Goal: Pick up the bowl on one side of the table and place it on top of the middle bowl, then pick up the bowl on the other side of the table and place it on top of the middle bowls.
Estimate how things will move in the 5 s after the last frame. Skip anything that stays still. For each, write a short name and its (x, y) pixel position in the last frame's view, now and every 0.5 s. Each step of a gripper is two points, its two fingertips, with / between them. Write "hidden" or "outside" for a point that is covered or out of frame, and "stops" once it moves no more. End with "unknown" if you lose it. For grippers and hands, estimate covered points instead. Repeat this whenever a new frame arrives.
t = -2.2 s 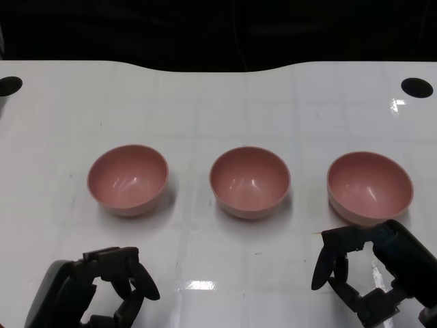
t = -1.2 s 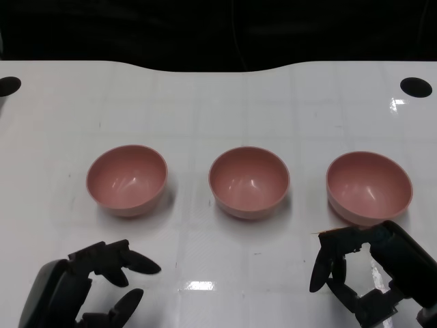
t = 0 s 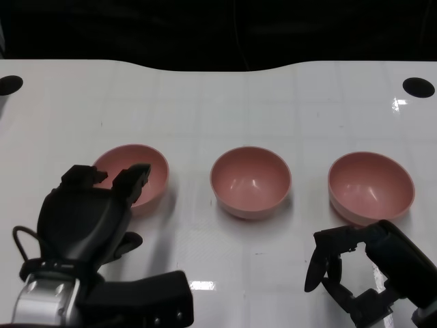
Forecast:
pink bowl: (128, 180) (126, 180) (122, 174) (124, 158) (130, 140) (185, 116) (205, 117) (238, 136) (251, 169) (250, 172) (250, 174)
left gripper: (141, 239)/(145, 180) (140, 229)/(140, 190) (141, 223)/(141, 195) (147, 198)/(146, 174) (154, 183)/(154, 161) (202, 164)/(205, 144) (218, 167)/(221, 147) (244, 187)/(250, 165) (254, 214)/(259, 189) (238, 224)/(247, 176) (221, 233)/(234, 162)
right gripper: (322, 278)/(307, 291) (321, 279)/(306, 292) (321, 279)/(305, 293) (321, 280)/(305, 293) (321, 280)/(305, 295) (318, 281)/(303, 295) (319, 282)/(303, 296) (318, 282)/(302, 297) stops

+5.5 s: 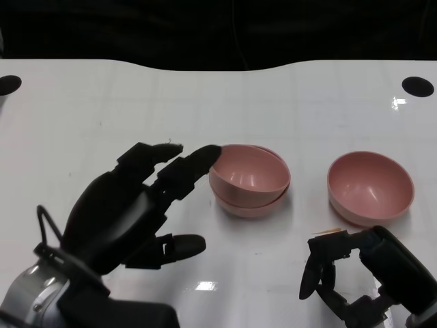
pink bowl: (370, 189) (370, 189) (370, 189) (370, 189) (370, 189) (373, 187) (378, 185) (379, 175) (363, 140) (319, 127) (273, 130)
left gripper: (205, 243)/(221, 148) (178, 265)/(192, 202) (155, 282)/(169, 248) (146, 280)/(163, 267) (137, 279)/(157, 285) (133, 279)/(155, 294) (134, 280)/(155, 295) (135, 281)/(155, 296) stops
right gripper: (317, 285)/(301, 299) (320, 284)/(305, 297) (327, 279)/(310, 287) (346, 261)/(322, 240) (365, 242)/(335, 192) (374, 232)/(344, 178) (377, 226)/(351, 185) (376, 215)/(355, 185) (358, 184)/(350, 160) (319, 171)/(310, 147) (279, 173)/(269, 148)

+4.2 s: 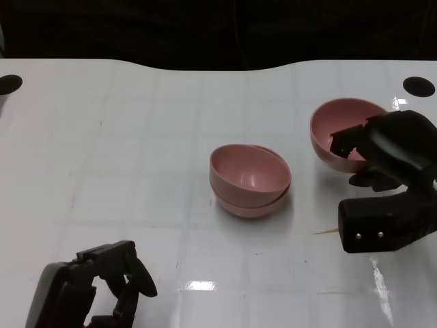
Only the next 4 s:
pink bowl: (352, 135) (297, 121) (257, 136) (244, 158) (247, 165) stops
right gripper: (349, 181)/(340, 157) (300, 165)/(290, 139) (266, 179)/(254, 153) (262, 186)/(240, 155) (264, 180)/(233, 136) (277, 185)/(243, 128) (302, 220)/(266, 152) (314, 257)/(280, 204) (331, 267)/(308, 269)

